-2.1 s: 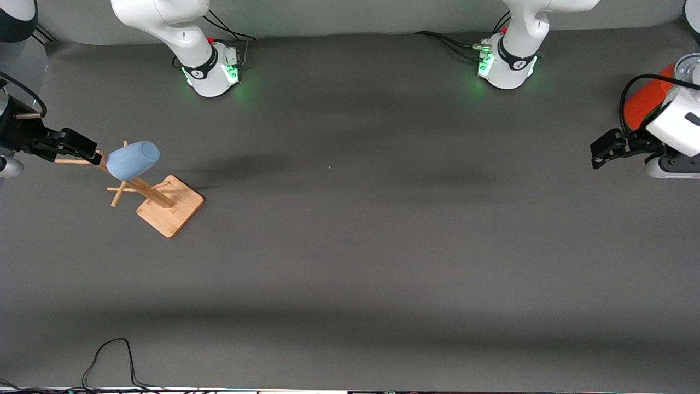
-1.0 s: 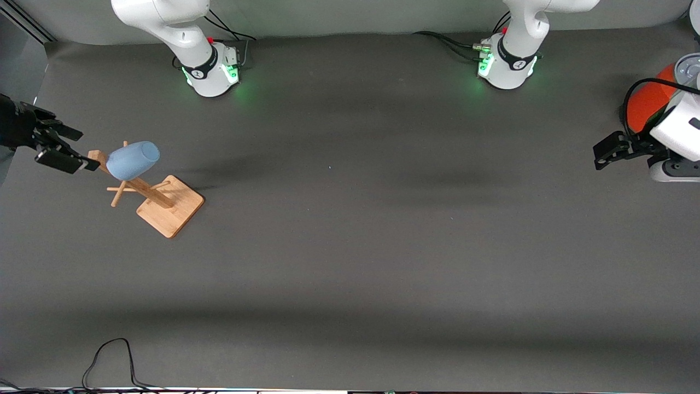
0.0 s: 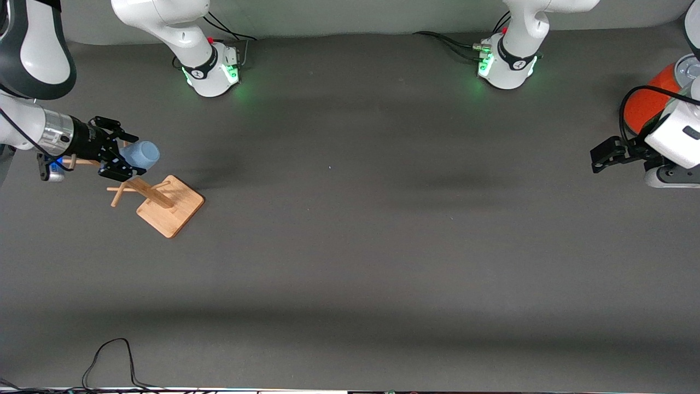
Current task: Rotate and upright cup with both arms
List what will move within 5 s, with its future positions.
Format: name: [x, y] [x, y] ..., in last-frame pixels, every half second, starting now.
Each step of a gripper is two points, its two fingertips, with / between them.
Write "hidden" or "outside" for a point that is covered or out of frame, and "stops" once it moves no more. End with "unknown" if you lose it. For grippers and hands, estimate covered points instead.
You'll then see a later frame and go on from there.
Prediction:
light blue cup: [132, 160] [133, 159] [136, 157] [167, 148] [248, 146] [330, 156] [352, 168] [367, 170] [369, 174] [371, 178] [372, 181]
robot's left gripper: [596, 169]/[645, 168] [596, 169]/[645, 168] [598, 169]/[647, 168] [598, 168]/[647, 167] [598, 167]/[647, 167] [597, 168]/[645, 168] [594, 170]/[642, 169] [594, 170]/[642, 170] [592, 170]/[641, 170] [518, 172]/[562, 170] [393, 180]/[428, 171]
robot's right gripper: [137, 141]/[144, 171] [139, 144]/[145, 171] [142, 146]/[146, 171] [165, 136]/[169, 163] [261, 134]/[267, 159] [329, 147]/[337, 169] [351, 158]/[357, 179] [356, 157]/[362, 181] [347, 162]/[359, 189] [261, 176]/[282, 202] [141, 178]/[173, 191]

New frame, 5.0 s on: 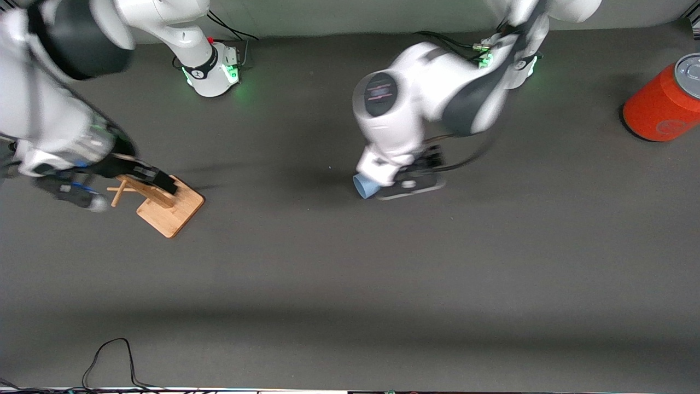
light blue cup: [372, 181] [373, 181] [374, 181] [376, 180] [378, 180] hidden [371, 205] [370, 206] [369, 208] [368, 206] [367, 201]
robot's left gripper: [396, 179]/[432, 171] [349, 202]/[379, 193] [351, 195]/[376, 191] [366, 187]/[386, 189] [381, 189]/[384, 189] [389, 189]/[393, 189] [394, 196]/[397, 196] [385, 215]/[388, 215] [386, 216]/[388, 215] [375, 212]/[385, 210] [362, 205]/[394, 197]
robot's right gripper: [144, 178]/[176, 192] [76, 168]/[113, 173] [80, 169]/[117, 174] [74, 176]/[111, 181] [75, 184]/[111, 190] [74, 186]/[110, 191] [71, 181]/[108, 187] [60, 169]/[97, 173] [60, 156]/[98, 160] [62, 152]/[102, 155] [70, 157]/[110, 157]

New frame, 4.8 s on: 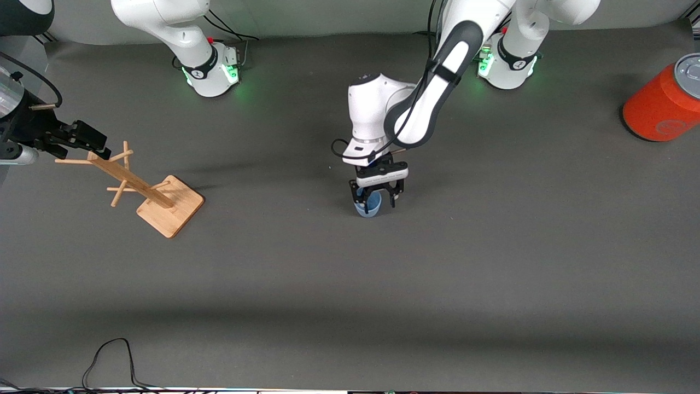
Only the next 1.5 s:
robot's left gripper: [367, 212]/[390, 206] [372, 202]/[406, 193] [476, 210]/[518, 204] [591, 182]/[637, 177]

